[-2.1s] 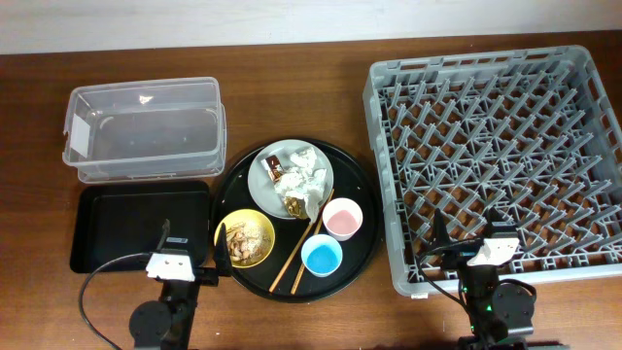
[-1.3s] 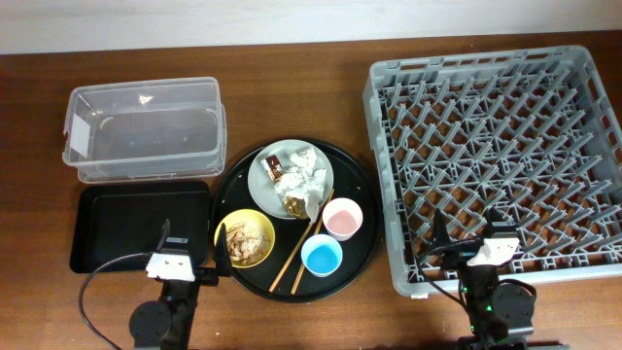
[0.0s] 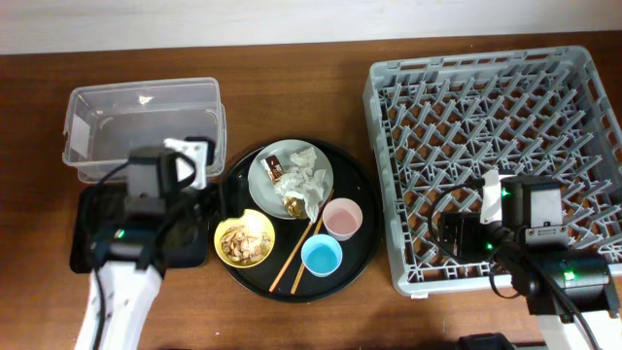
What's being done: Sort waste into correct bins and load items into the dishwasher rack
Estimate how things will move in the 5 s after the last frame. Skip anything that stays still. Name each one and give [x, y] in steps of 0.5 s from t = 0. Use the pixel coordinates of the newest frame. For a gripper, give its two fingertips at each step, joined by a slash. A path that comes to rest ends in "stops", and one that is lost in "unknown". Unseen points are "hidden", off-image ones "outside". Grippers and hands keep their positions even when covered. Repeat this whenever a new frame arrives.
brown and gold wrapper: [286, 188] [275, 190] [139, 152] stops
large crumpled white napkin: [302, 191] [297, 194] [208, 134] hidden hidden [185, 139] stops
small crumpled white tissue: [304, 161] [306, 163] [308, 165] hidden hidden [183, 131] stops
yellow bowl: [244, 238] [244, 238] [244, 238] [244, 238] [244, 238] [244, 238] [234, 234] [180, 207] [178, 199] [227, 193] [301, 180]
beige food scraps: [246, 242] [246, 242] [246, 242] [246, 242] [246, 242] [246, 242] [233, 242] [169, 233] stops
robot's left gripper: [204, 184]/[247, 184] [284, 195]/[284, 195] [155, 128]/[177, 117] [294, 159]/[320, 161] [177, 125]/[191, 120] [272, 234]/[296, 236] [268, 226]/[268, 226] [182, 197]/[182, 197] [163, 198]/[163, 198] [244, 186]/[244, 186] [291, 190]/[315, 201]

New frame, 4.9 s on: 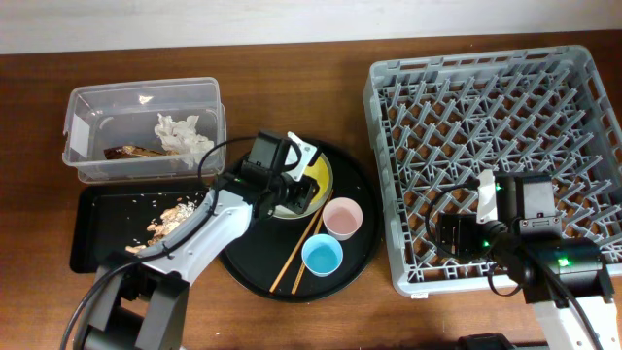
blue cup: [322, 255] [322, 255] [310, 244] [299, 234] [341, 192] [358, 186] [386, 190] [526, 199] [500, 226] stops
pink cup: [342, 219] [342, 219] [342, 219] [342, 219] [342, 219] [342, 219] [342, 219] [342, 219] [342, 219] [331, 234] [329, 198]
robot's left gripper: [306, 182]/[318, 188] [259, 189]/[290, 200] [257, 195]/[293, 206] [304, 254]/[304, 254] [335, 181]/[335, 181] [357, 189]/[357, 189] [314, 192]/[327, 183] [194, 205]/[238, 197] [194, 206]/[238, 198] [316, 233]/[331, 235] [314, 161]/[314, 161]
robot's right gripper: [437, 228]/[490, 229] [465, 229]/[521, 245] [441, 228]/[494, 235] [439, 231]/[492, 232] [367, 212]/[374, 193] [365, 205]/[361, 185] [371, 199]/[382, 186] [518, 198]/[548, 211] [492, 209]/[534, 228] [453, 190]/[495, 197] [400, 190]/[431, 180]

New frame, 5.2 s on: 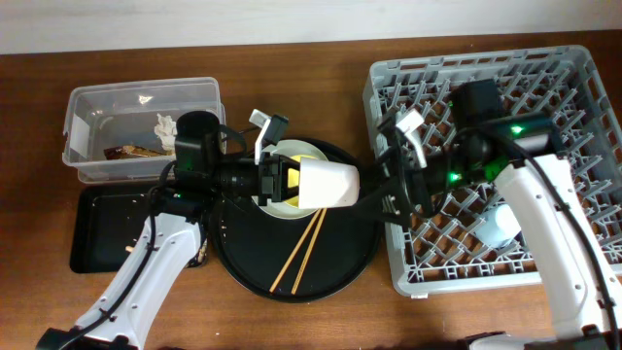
yellow bowl: [302, 181] [302, 181] [302, 181] [302, 181] [302, 181] [302, 181] [301, 181] [413, 101] [502, 49] [462, 98] [446, 118]
pink cup: [328, 184] [338, 186] [338, 188] [424, 180] [474, 178] [470, 184] stops
robot's left gripper: [326, 179]/[326, 179] [337, 182]/[337, 182] [338, 179]/[339, 186] [227, 211]/[256, 206] [223, 211]/[253, 205] [181, 244]/[219, 229] [176, 244]/[217, 229] stops
robot's right gripper: [356, 209]/[360, 180] [345, 212]/[341, 180] [344, 205]/[344, 184] [475, 167]/[505, 171] [455, 168]/[495, 175] [340, 161]/[373, 149] [320, 181]/[330, 179] [369, 125]/[369, 125] [509, 82]/[509, 82] [458, 113]/[488, 113] [326, 161]/[373, 155]

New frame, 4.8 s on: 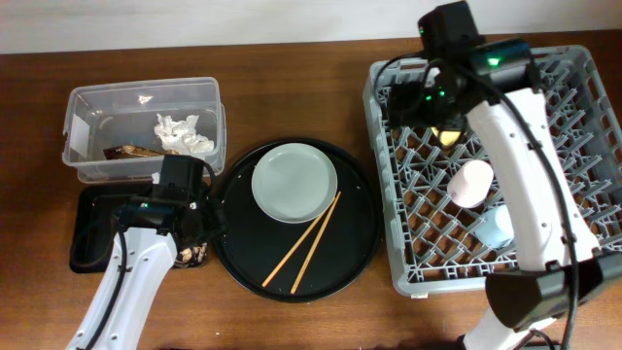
grey plate: [294, 183] [294, 183] [293, 185] [384, 102] [406, 122] stops
wooden chopstick: [301, 239] [301, 239] [302, 243] [301, 244] [301, 244] [301, 244] [301, 245] [301, 247] [302, 257] [302, 263] [307, 262]
wooden chopstick: [316, 243] [316, 243] [317, 247] [316, 249] [316, 249] [316, 249] [319, 248] [329, 244] [373, 223] [402, 212] [402, 219]
round black tray: [296, 220] [296, 220] [296, 222] [296, 222] [296, 222] [296, 222] [294, 223] [294, 226] [292, 241] [291, 252] [290, 251]
robot's left gripper: [176, 240]/[217, 224] [174, 243]/[214, 226] [174, 243]/[214, 226] [173, 243]/[214, 227] [174, 242]/[214, 225] [172, 243]/[216, 225] [172, 243]/[216, 225] [172, 243]/[216, 225] [172, 244]/[216, 226] [171, 246]/[216, 227] [132, 264]/[177, 235]
robot's right gripper: [397, 118]/[451, 120] [315, 187]/[349, 183] [331, 183]/[332, 183] [468, 80]/[468, 80] [396, 126]/[430, 125] [309, 247]/[349, 245] [321, 248]/[350, 249] [326, 240]/[338, 240] [373, 190]/[373, 190] [390, 174]/[404, 171] [299, 274]/[323, 263]

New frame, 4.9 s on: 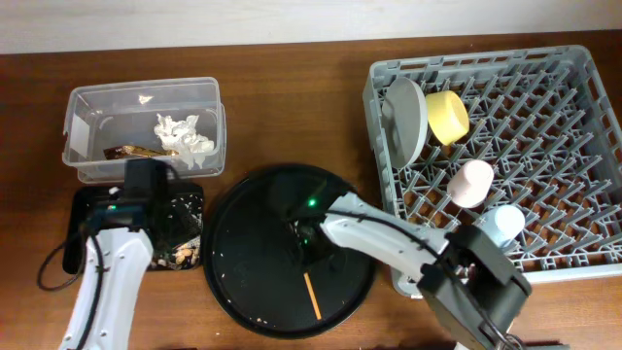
wooden chopstick: [302, 263] [326, 258] [374, 238] [403, 226] stops
robot's left gripper: [143, 258]/[189, 232] [132, 265]/[177, 235] [147, 255]/[190, 226] [183, 254]/[232, 250] [163, 253]/[218, 254] [163, 253]/[218, 254] [163, 253]/[218, 254] [163, 253]/[218, 254] [167, 215]/[221, 218] [175, 221]/[227, 225] [175, 221]/[227, 226]
robot's right gripper: [300, 264]/[324, 252] [325, 264]/[326, 264] [397, 191]/[409, 188] [415, 191]/[461, 190] [435, 230]/[487, 222] [432, 222]/[484, 212] [436, 211]/[487, 209] stops

